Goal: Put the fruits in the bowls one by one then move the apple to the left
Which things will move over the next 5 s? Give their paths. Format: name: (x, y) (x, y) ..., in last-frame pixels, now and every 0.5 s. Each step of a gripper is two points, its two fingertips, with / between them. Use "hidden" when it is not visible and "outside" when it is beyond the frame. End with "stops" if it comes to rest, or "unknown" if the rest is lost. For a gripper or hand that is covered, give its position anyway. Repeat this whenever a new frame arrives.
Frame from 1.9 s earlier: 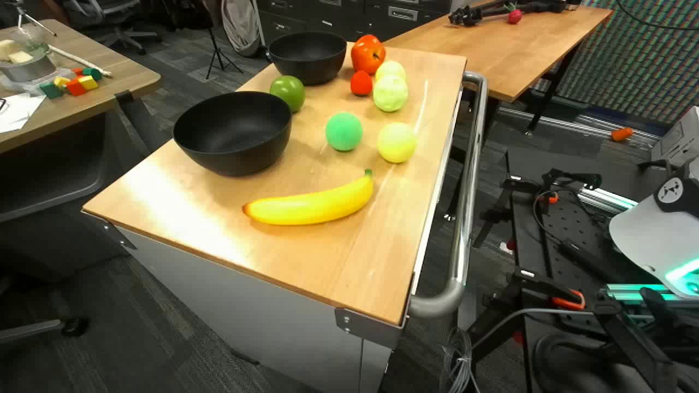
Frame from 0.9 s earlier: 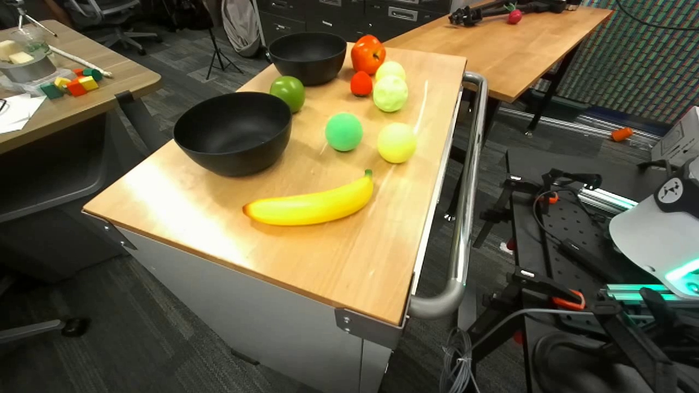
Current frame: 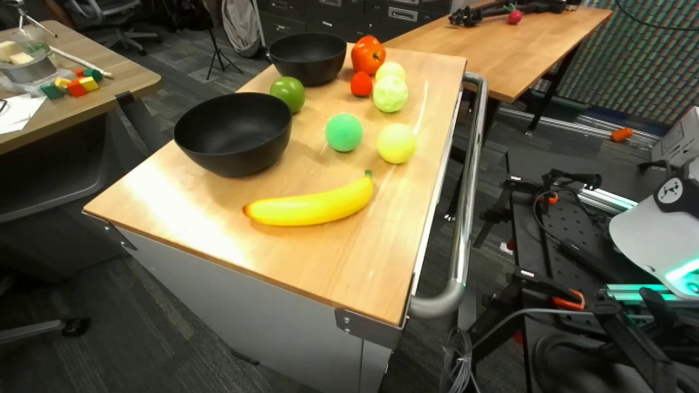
yellow banana: (310, 204) (310, 204) (310, 204) (310, 204) (310, 204) (310, 204) (311, 205) (312, 206) (299, 192) (235, 115) (223, 104)
gripper: outside (365, 29)/(398, 57) (363, 48)/(393, 80) (355, 79)/(371, 111) (324, 100)/(344, 141) (332, 110)/(361, 158) (346, 167)/(378, 208) (354, 190)/(373, 214) (348, 183)/(361, 200) (282, 100)/(295, 123) (288, 110)/(298, 128)

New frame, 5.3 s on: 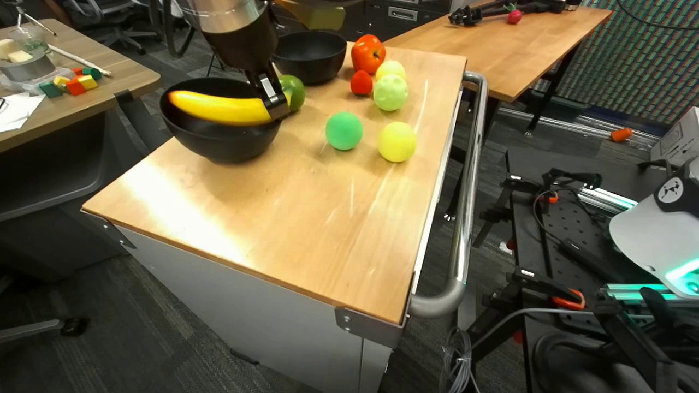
yellow banana: (225, 108) (198, 116) stops
gripper: (271, 100)/(280, 118) (233, 65)/(249, 97) (238, 47)/(260, 82) outside/(286, 10) (264, 9)/(299, 31) outside outside/(309, 13) (282, 8)/(317, 27) (285, 42)/(318, 60) (273, 42)/(304, 65) (277, 56)/(306, 78)

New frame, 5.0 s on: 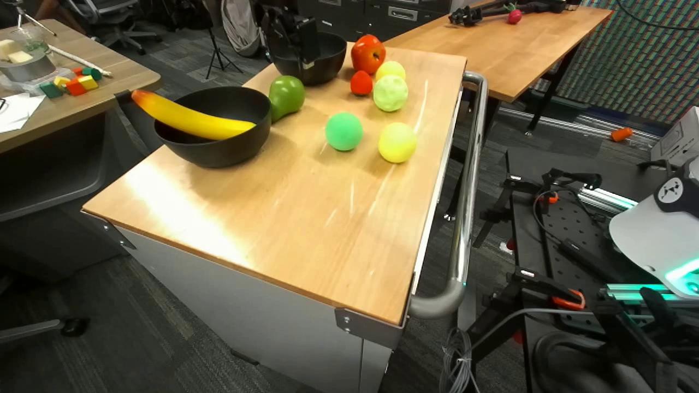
green pear: (285, 96) (285, 96) (283, 96) (273, 77) (236, 37) (205, 43) (235, 104) (229, 127) stops
gripper: (277, 56)/(306, 78) (278, 64)/(305, 86) (280, 86)/(303, 104) (280, 85)/(299, 101) outside/(252, 16) (218, 43)/(247, 70) (234, 83)/(262, 108) outside/(248, 4) outside outside outside

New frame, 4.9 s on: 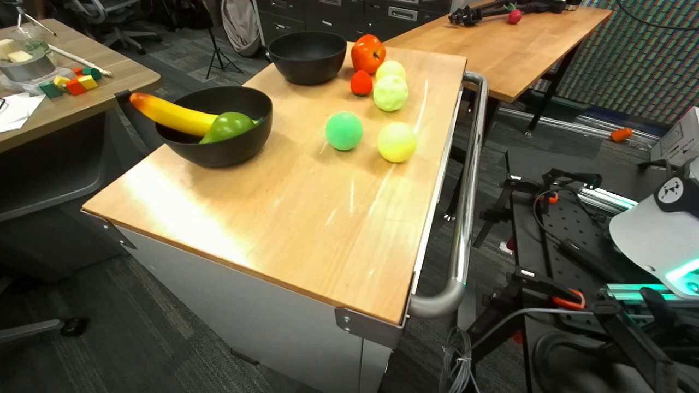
green ball: (344, 131) (344, 131) (344, 131) (344, 131) (343, 131) (336, 130) (297, 129) (302, 143) (297, 149) stops
gripper: outside outside (364, 28)/(357, 68) (371, 78)/(359, 113) (367, 111)/(353, 141) (358, 137)/(352, 150) (343, 135)/(343, 137) (325, 100)/(312, 119) (306, 102)/(280, 126) (301, 133)/(277, 159) (307, 155)/(293, 173)

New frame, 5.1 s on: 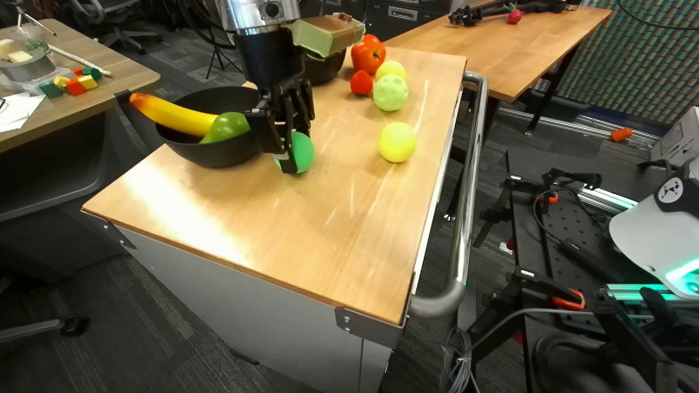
green ball: (294, 152) (284, 107) hidden (324, 1) (322, 15) (318, 56) (311, 60) (325, 56) stops
gripper: (307, 154)/(293, 172) (294, 98)/(284, 117) outside outside/(317, 7) (334, 7)/(312, 21) outside (413, 18)/(372, 15) (424, 48)/(384, 50) (421, 73)/(383, 81) (423, 83)/(388, 96) (410, 93)/(392, 101)

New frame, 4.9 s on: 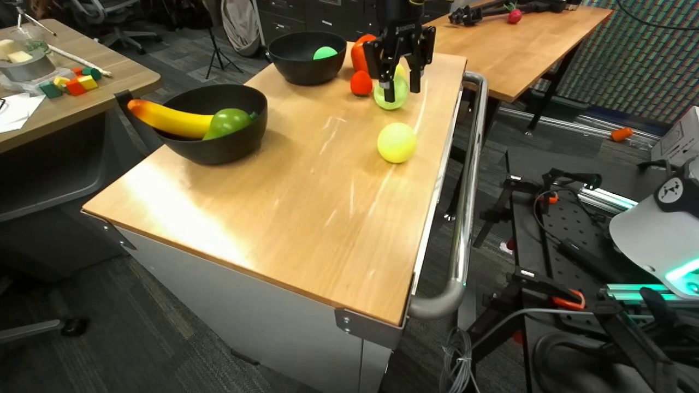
pale green bumpy fruit: (391, 92) (384, 84) (351, 35) (317, 10) (302, 38) (293, 52) stops
gripper: (415, 93)/(391, 102) (399, 87)/(389, 91) (369, 25)/(361, 29) (326, 5)/(319, 10) (316, 25)/(301, 34) outside (361, 17)/(329, 20) (387, 65)/(363, 80) (390, 78)/(372, 102) (380, 80)/(361, 103) (375, 85)/(361, 102)

